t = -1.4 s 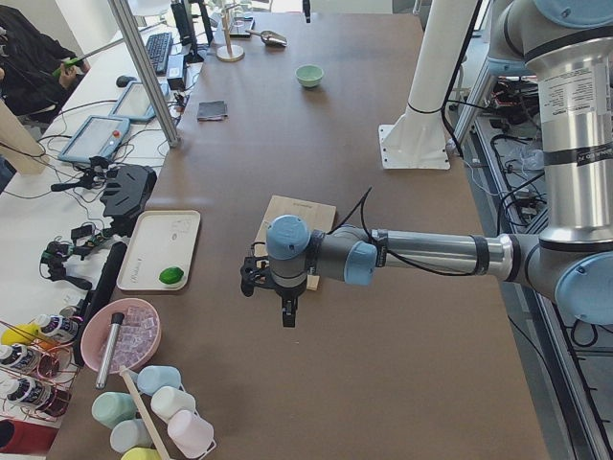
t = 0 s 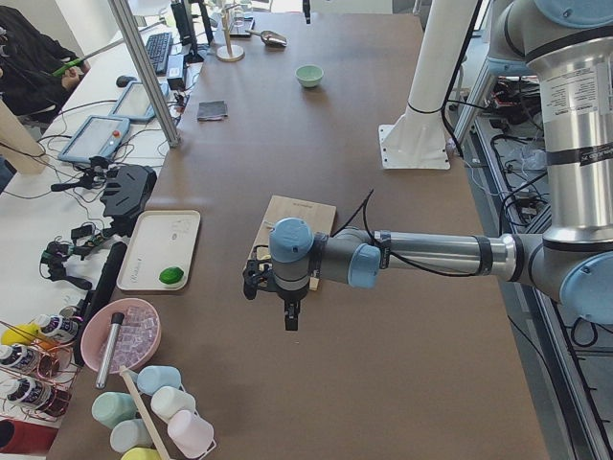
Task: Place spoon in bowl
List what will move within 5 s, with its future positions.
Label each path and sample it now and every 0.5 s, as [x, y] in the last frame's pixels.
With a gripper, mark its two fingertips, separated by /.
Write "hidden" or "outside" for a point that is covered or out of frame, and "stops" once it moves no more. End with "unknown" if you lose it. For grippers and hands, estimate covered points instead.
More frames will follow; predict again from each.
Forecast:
light green bowl: [309, 76] [309, 76] [309, 76] [309, 76] [309, 76] [309, 76] [309, 76] [309, 76] [310, 77] [311, 79] [299, 89]
robot's right gripper: [308, 26]/[308, 17] [307, 25]/[306, 16] [306, 26]/[305, 18] [301, 42]/[299, 35] [298, 58]/[298, 51] [303, 67]/[303, 60] [308, 73]/[307, 65] [310, 76]/[310, 70] [311, 75]/[310, 73] [312, 75]/[312, 75] [303, 79]/[303, 79]

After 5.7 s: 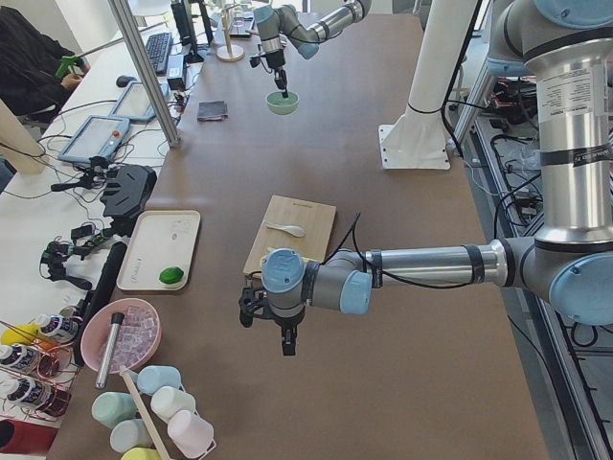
light green bowl: [283, 103] [291, 121] [298, 138] stops
robot's left gripper: [291, 348]/[292, 314] [286, 332]/[288, 299] [284, 288]/[285, 258] [286, 245]/[287, 219] [291, 233]/[291, 209] [295, 231]/[294, 207] [296, 231]/[295, 207] [305, 223]/[304, 201] [311, 223]/[315, 203] [301, 228]/[309, 210] [293, 231]/[302, 213]
robot's right gripper: [286, 99]/[286, 99] [290, 121]/[291, 121] [301, 134]/[301, 134] [305, 137]/[305, 137] [305, 139]/[306, 139] [300, 137]/[301, 136] [294, 132]/[297, 126] [290, 125]/[295, 119] stops

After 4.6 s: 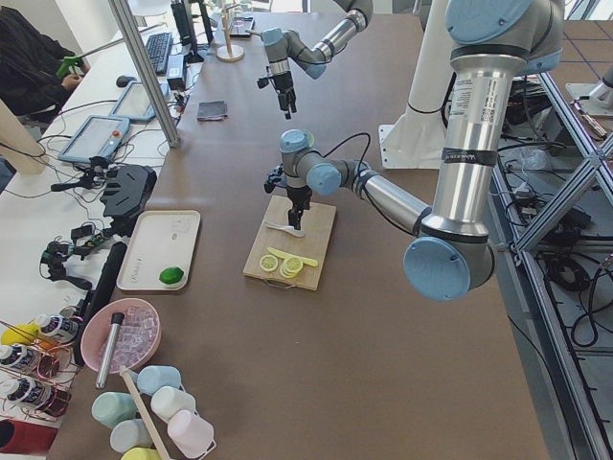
white spoon: [286, 229] [286, 229] [286, 229] [286, 229] [286, 229] [287, 229] [287, 228] [287, 228] [287, 213] [286, 192] [292, 169]
robot's left gripper: [298, 229]/[307, 211] [292, 232]/[302, 214] [290, 233]/[299, 216] [289, 235]/[298, 219] [289, 236]/[298, 221] [289, 238]/[298, 223] [289, 238]/[297, 224] [291, 234]/[294, 227] [291, 225]/[294, 218] [290, 198]/[293, 191] [294, 169]/[294, 162]
robot's right gripper: [289, 121]/[294, 114] [290, 121]/[295, 115] [290, 121]/[295, 115] [291, 122]/[296, 116] [287, 115]/[293, 110] [279, 94]/[285, 91] [274, 82]/[278, 79] [270, 76]/[272, 71] [271, 63]/[269, 54] [284, 44]/[278, 32] [295, 30]/[290, 19]

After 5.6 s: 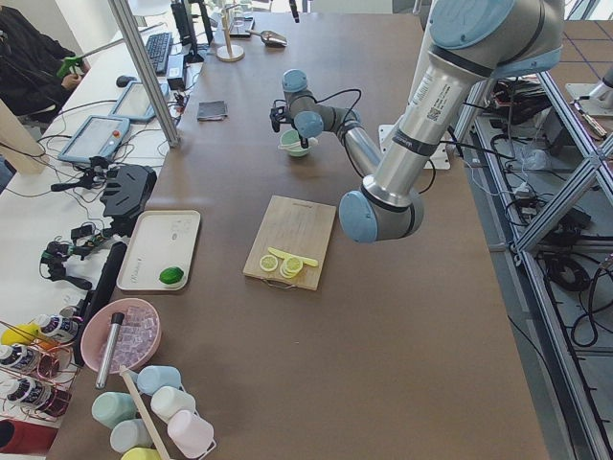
white spoon: [300, 144] [296, 141] [292, 138] [289, 137] [290, 141] stops
robot's left gripper: [305, 148]/[305, 141] [300, 144]/[299, 137] [297, 141]/[296, 134] [293, 140]/[293, 133] [296, 149]/[294, 131] [292, 156]/[289, 137] [275, 178]/[278, 159] [259, 233]/[263, 210] [253, 282]/[258, 253] [248, 296]/[254, 265] [248, 296]/[254, 265]
robot's right gripper: [298, 24]/[295, 13] [298, 24]/[295, 13] [297, 23]/[295, 13] [297, 22]/[295, 11] [297, 20]/[296, 10] [300, 17]/[299, 8] [305, 14]/[305, 5] [304, 13]/[304, 5] [305, 13]/[305, 5] [306, 9]/[307, 1] [315, 7]/outside

